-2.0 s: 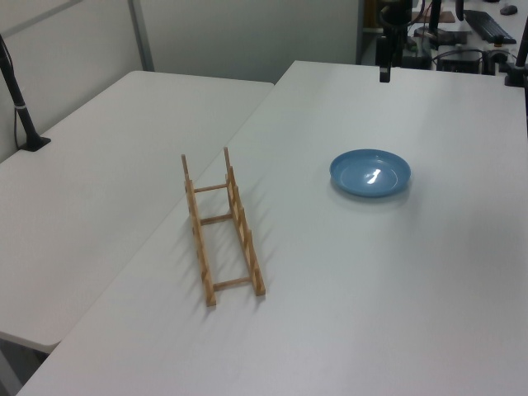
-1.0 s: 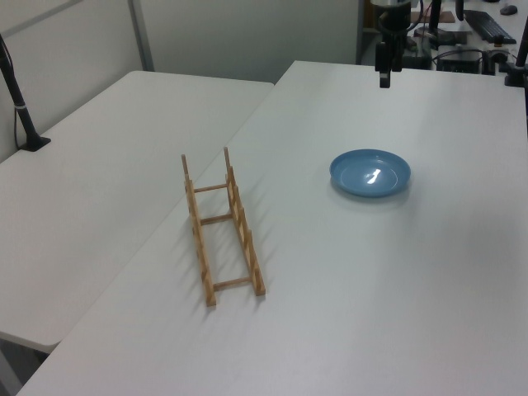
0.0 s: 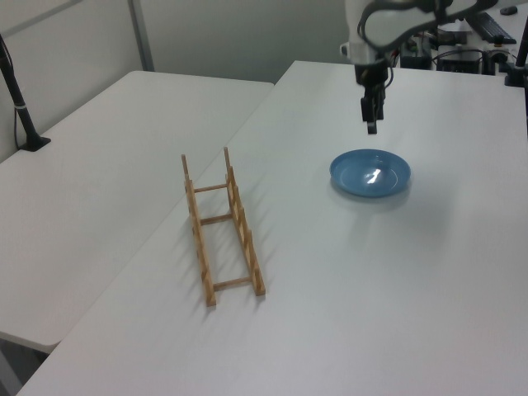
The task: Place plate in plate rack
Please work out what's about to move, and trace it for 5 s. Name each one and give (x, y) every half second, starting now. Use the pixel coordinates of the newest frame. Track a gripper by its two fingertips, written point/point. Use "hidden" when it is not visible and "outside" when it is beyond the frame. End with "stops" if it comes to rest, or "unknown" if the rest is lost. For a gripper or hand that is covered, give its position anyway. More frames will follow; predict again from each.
blue plate: (370, 173) (370, 173) (370, 173) (368, 173) (362, 165) (347, 137) (329, 102) (308, 81) (286, 66) (263, 75) (247, 89)
gripper: (380, 121)/(374, 134) (374, 144)/(368, 157) (374, 153)/(370, 163) (372, 156)/(371, 160) (369, 153)/(369, 155) (351, 108)/(351, 109) (324, 68)/(325, 70) (301, 40)/(302, 42) (284, 15)/(284, 17) (261, 30)/(262, 33) (257, 47)/(257, 49)

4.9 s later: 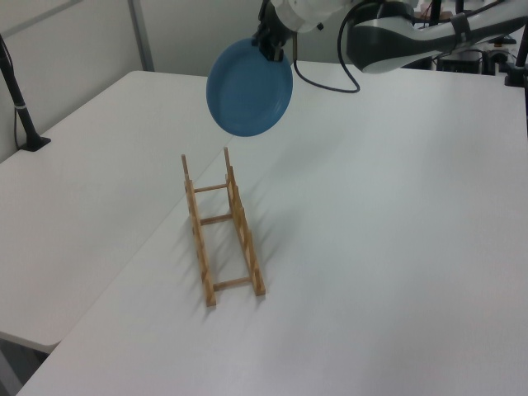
blue plate: (249, 87) (241, 95) (232, 106) (229, 120) (229, 122) (228, 122) (218, 136) (214, 146) (209, 154) (204, 157) (205, 157)
gripper: (256, 41)/(256, 44) (257, 52)/(257, 54) (252, 64)/(251, 66) (248, 78)/(247, 81) (249, 80)/(248, 83) (248, 81)/(248, 83) (240, 98)/(239, 101) (235, 108)/(234, 111) (235, 117)/(234, 120) (237, 107)/(228, 126) (242, 110)/(228, 127)

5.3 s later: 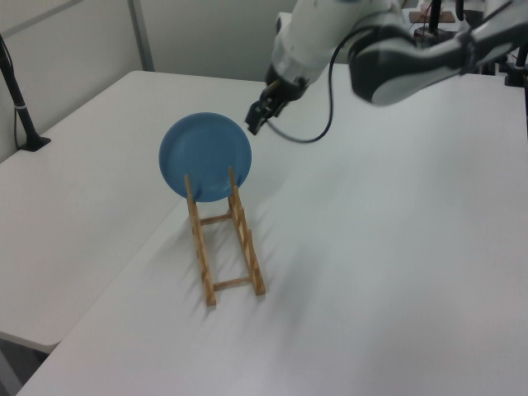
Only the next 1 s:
gripper: (275, 115)/(254, 131) (352, 96)/(334, 114) (384, 68)/(368, 83)

